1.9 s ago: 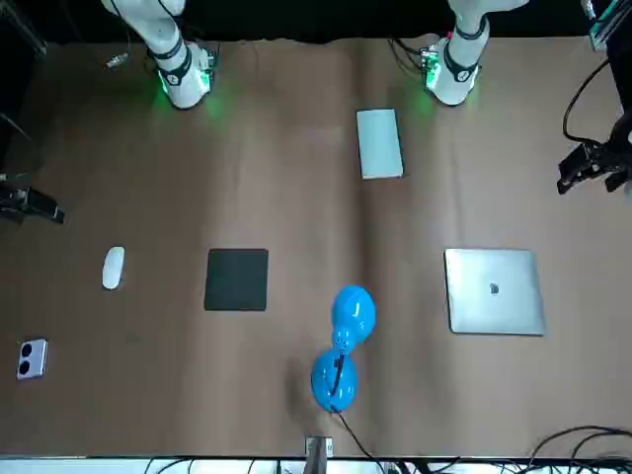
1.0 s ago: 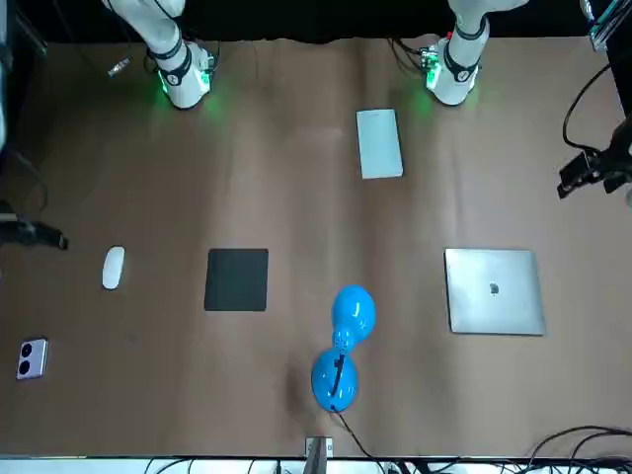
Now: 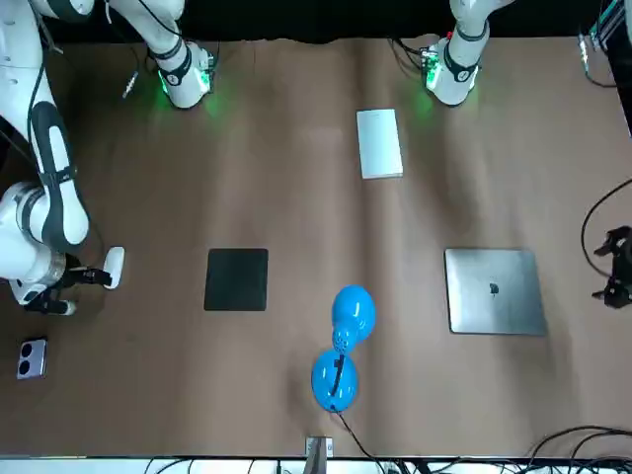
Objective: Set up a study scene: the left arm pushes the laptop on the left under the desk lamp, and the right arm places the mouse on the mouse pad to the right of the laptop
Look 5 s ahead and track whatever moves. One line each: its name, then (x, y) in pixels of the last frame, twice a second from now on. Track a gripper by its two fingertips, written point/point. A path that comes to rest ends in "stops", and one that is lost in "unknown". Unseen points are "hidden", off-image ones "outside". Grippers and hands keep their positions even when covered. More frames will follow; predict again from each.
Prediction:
white computer mouse: (114, 268) (114, 268) (114, 268) (114, 268) (113, 268) (111, 273) (114, 285) (152, 289) (204, 281) (230, 276) (236, 276)
silver laptop: (495, 291) (495, 291) (495, 291) (495, 291) (489, 293) (476, 295) (452, 297) (433, 292) (408, 286) (388, 280) (373, 278)
left gripper: (111, 276)/(110, 284) (118, 270)/(117, 279) (126, 265)/(124, 275) (126, 264)/(124, 274) (124, 265)/(123, 275) (122, 269)/(121, 279) (126, 278)/(124, 290) (165, 282)/(163, 294) (217, 273)/(214, 285) (242, 268)/(239, 279) (248, 271)/(245, 281)
right gripper: (595, 253)/(594, 295) (574, 264)/(576, 305) (553, 275)/(559, 314) (543, 274)/(549, 311) (533, 276)/(539, 312) (518, 278)/(525, 314) (494, 278)/(500, 314) (476, 273)/(482, 310) (452, 266)/(456, 304) (432, 264)/(435, 300) (416, 261)/(419, 298)

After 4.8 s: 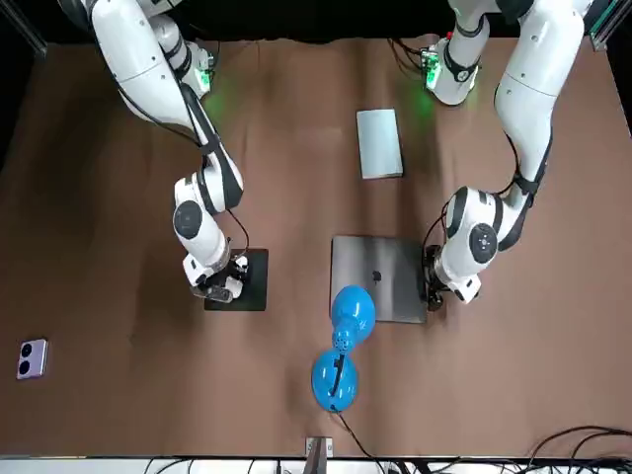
silver laptop: (378, 278) (364, 278) (350, 276) (337, 275) (329, 276) stops
left gripper: (248, 271)/(245, 281) (248, 271)/(245, 281) (205, 277)/(202, 289) (153, 276)/(152, 291) (93, 245)/(93, 260) (73, 227)/(71, 237) stops
right gripper: (422, 262)/(425, 299) (409, 259)/(411, 296) (393, 257)/(395, 295) (379, 255)/(381, 293) (375, 256)/(376, 295) (394, 261)/(394, 300) (436, 267)/(434, 301) (475, 278)/(480, 297) (525, 264)/(531, 276) (552, 225)/(576, 231) (557, 186)/(607, 187)

